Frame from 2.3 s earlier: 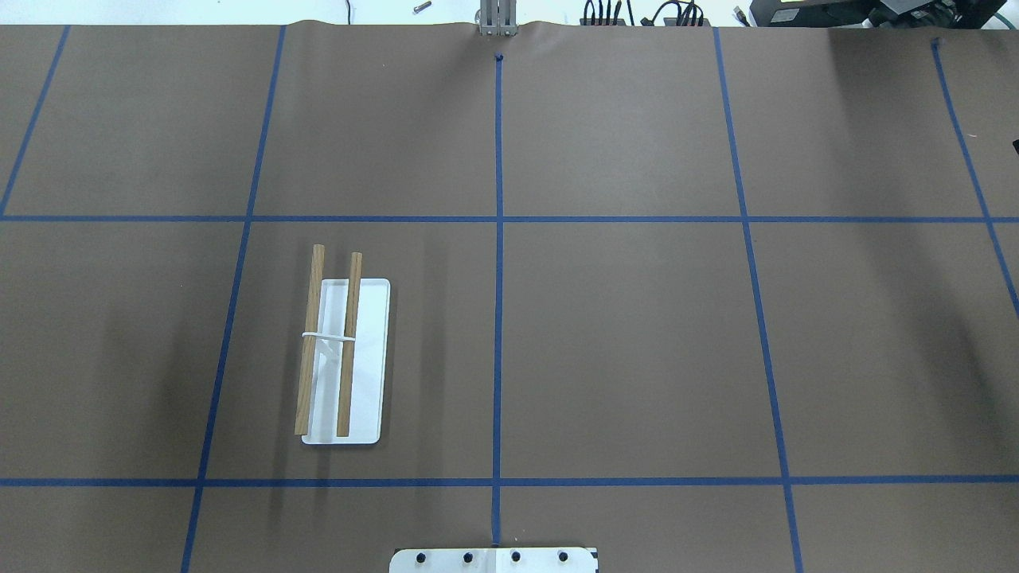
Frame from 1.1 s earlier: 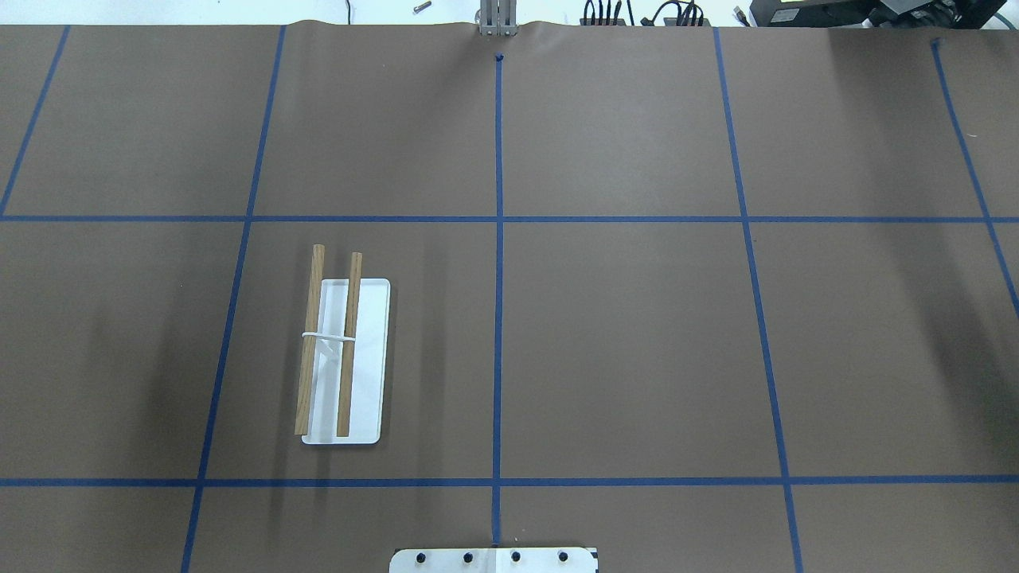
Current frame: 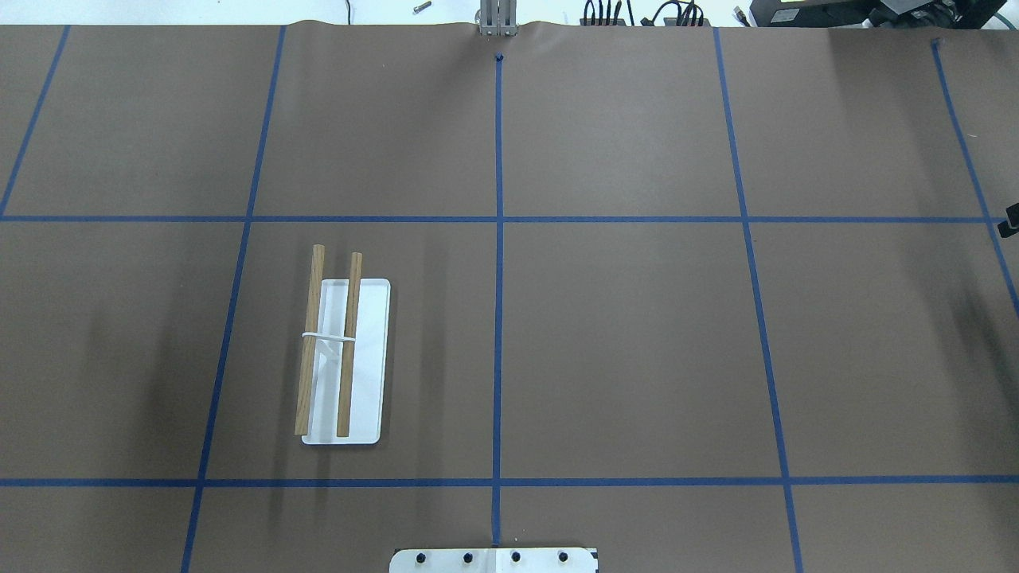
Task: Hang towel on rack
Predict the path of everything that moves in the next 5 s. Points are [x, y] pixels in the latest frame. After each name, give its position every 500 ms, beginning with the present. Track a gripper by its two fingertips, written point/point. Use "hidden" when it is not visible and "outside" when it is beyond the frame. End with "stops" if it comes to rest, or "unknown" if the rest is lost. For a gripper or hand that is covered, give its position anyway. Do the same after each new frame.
blue and grey towel: hidden hidden hidden hidden hidden hidden hidden [927, 229] [837, 208] [715, 177] [628, 152]
robot's left gripper: outside outside outside outside outside outside outside outside/[6, 164] [20, 146]/[72, 134] [158, 121]/[206, 89] [286, 158]/[329, 104]
robot's right gripper: [1001, 233]/outside [998, 252]/outside [990, 262]/outside [1001, 271]/outside [1011, 280]/outside [1014, 283]/outside outside [997, 203]/[997, 203] [905, 124]/[906, 124] [771, 86]/[771, 86] [639, 58]/[639, 59]

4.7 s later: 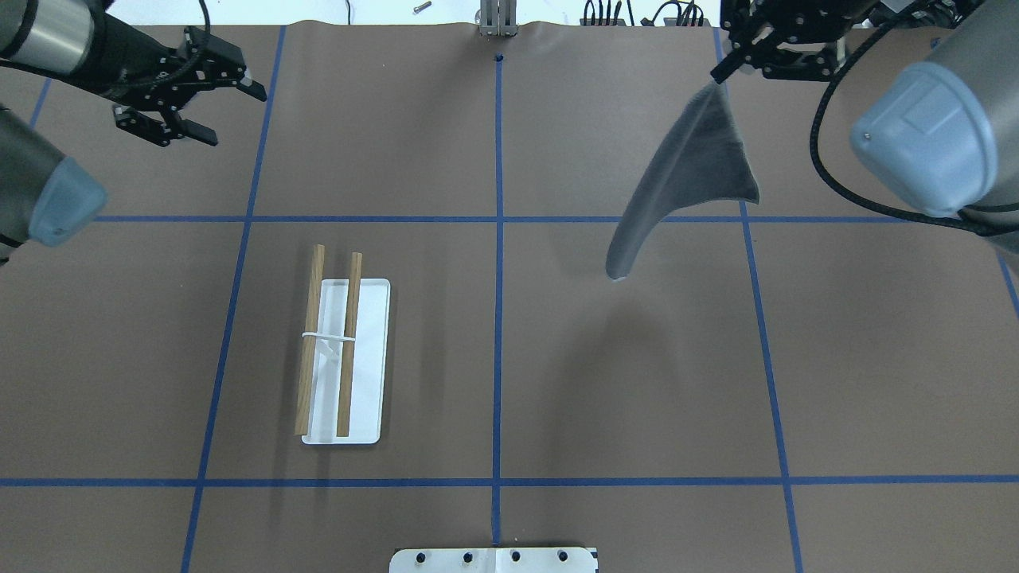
blue and grey towel: [686, 169] [594, 143] [545, 127] [528, 120] [509, 107] [508, 97] [509, 97] [505, 97] [507, 99] stops
robot's left gripper: [212, 136]/[258, 96] [322, 172]/[363, 112] [388, 197]/[408, 123] [432, 210]/[437, 135] [453, 219]/[452, 144] [452, 214]/[449, 140] [449, 204]/[442, 129] [458, 197]/[439, 125] [474, 209]/[453, 139] [477, 205]/[456, 138] [476, 181]/[463, 147]
robot's right gripper: [724, 77]/[724, 78] [601, 49]/[601, 50] [547, 28]/[547, 29] [516, 19]/[516, 20] [505, 5]/[505, 5] outside outside outside outside [501, 2]/[501, 2] [504, 6]/[504, 6]

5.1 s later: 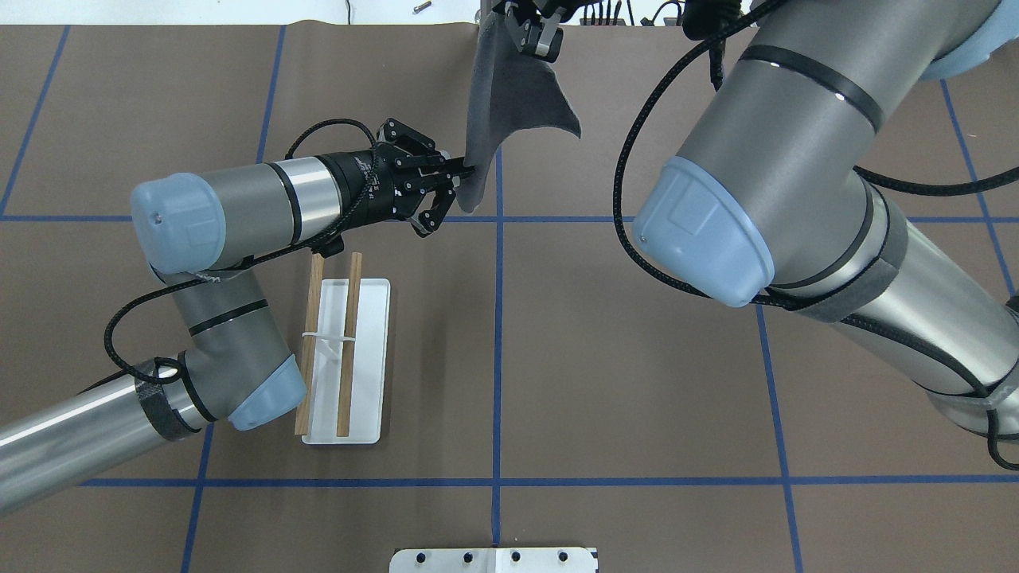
blue and grey towel: [513, 102] [510, 133] [494, 196] [474, 221] [455, 246] [417, 278] [364, 314] [331, 328] [314, 327] stops
robot's left gripper: [472, 174]/[465, 156] [464, 168]/[464, 167] [460, 171]/[460, 170] [454, 188]/[454, 187] [431, 221]/[432, 221] [395, 271]/[395, 271] [321, 307]/[321, 307] [276, 311]/[276, 311] [237, 310]/[237, 310] [237, 308]/[237, 308] [238, 301]/[239, 303]
robot's right gripper: [505, 7]/[505, 8] [529, 22]/[529, 23] [580, 45]/[579, 73] [610, 26]/[617, 119] [622, 37]/[644, 124] [638, 44]/[666, 126] [646, 46]/[674, 127] [649, 48]/[677, 127] [663, 44]/[693, 120] stops

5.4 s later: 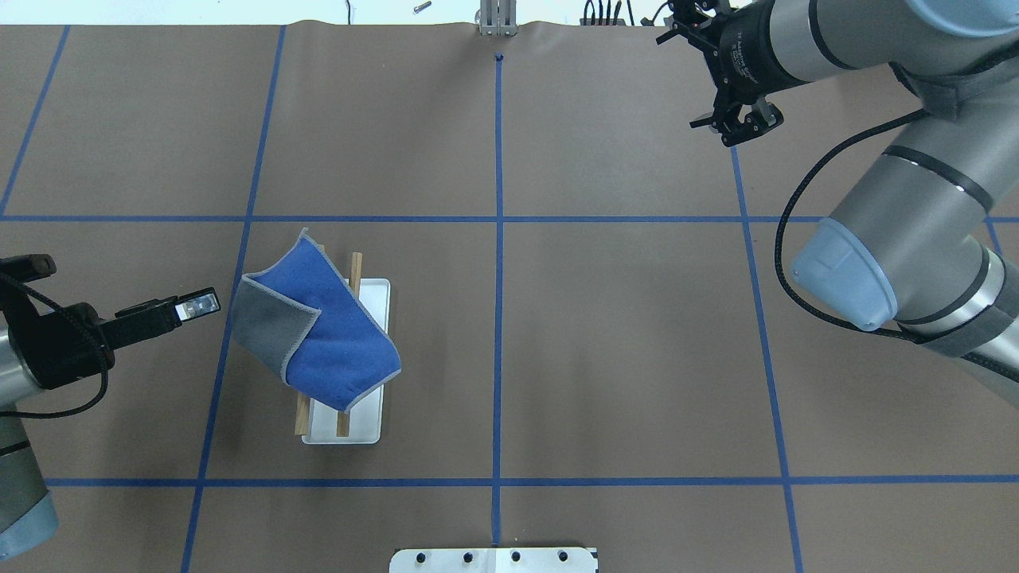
blue and grey towel: [314, 326] [319, 335] [325, 344] stops
robot's left gripper: [221, 293]/[223, 298] [202, 276]/[206, 280] [168, 226]/[182, 223] [39, 126]/[73, 119] outside outside outside outside outside outside outside
robot's right gripper: [665, 44]/[695, 119] [667, 40]/[697, 116] [683, 36]/[713, 112] [734, 47]/[776, 111] [808, 82]/[868, 119] [918, 106]/[987, 125] outside outside outside outside outside

